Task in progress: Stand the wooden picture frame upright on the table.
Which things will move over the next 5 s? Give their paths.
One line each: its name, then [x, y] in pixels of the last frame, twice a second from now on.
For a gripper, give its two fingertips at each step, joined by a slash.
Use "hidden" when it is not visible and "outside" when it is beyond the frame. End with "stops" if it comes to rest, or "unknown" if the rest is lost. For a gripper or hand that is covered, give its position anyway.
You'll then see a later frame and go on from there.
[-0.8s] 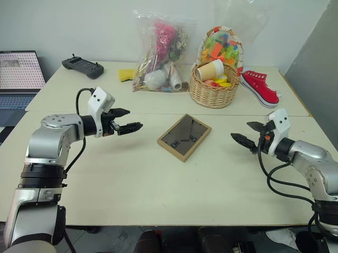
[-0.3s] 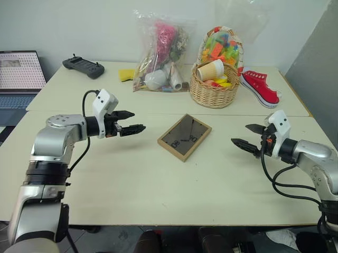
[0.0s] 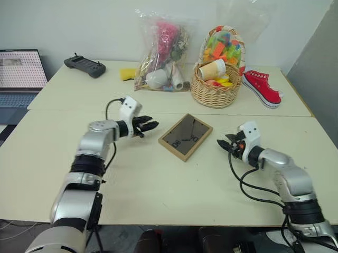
wooden picture frame: [185, 138] [184, 139] [180, 152] [177, 164] [177, 166] [173, 168] [169, 165] [165, 145] [165, 122] [168, 124] [170, 126]
left gripper: [159, 123]/[153, 118] [165, 134]/[161, 131] [162, 153]/[160, 151] [153, 173]/[151, 171] [158, 180]/[155, 181] [170, 180]/[166, 184] [174, 177]/[170, 181] [164, 162]/[161, 164] [161, 141]/[157, 142] [164, 143]/[160, 144] [167, 145]/[162, 147]
right gripper: [217, 140]/[225, 135] [208, 136]/[211, 133] [199, 150]/[201, 148] [201, 159]/[204, 156] [198, 159]/[201, 157] [189, 161]/[192, 160] [191, 155]/[194, 153] [196, 132]/[200, 129] [165, 120]/[175, 109] [196, 115]/[197, 121] [227, 110]/[218, 134]

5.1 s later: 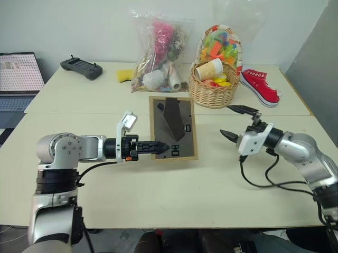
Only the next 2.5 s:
wooden picture frame: [173, 128] [183, 139] [184, 143] [182, 135] [173, 115] [179, 116]
left gripper: [170, 147]/[165, 149] [178, 157]/[173, 158] [181, 159]/[175, 160] [157, 134]/[149, 136] [153, 138]/[136, 128] [152, 136]/[135, 126]
right gripper: [227, 106]/[220, 130] [194, 115]/[196, 133] [193, 125]/[196, 133] [191, 126]/[195, 133] [177, 133]/[184, 126] [186, 141]/[194, 129]

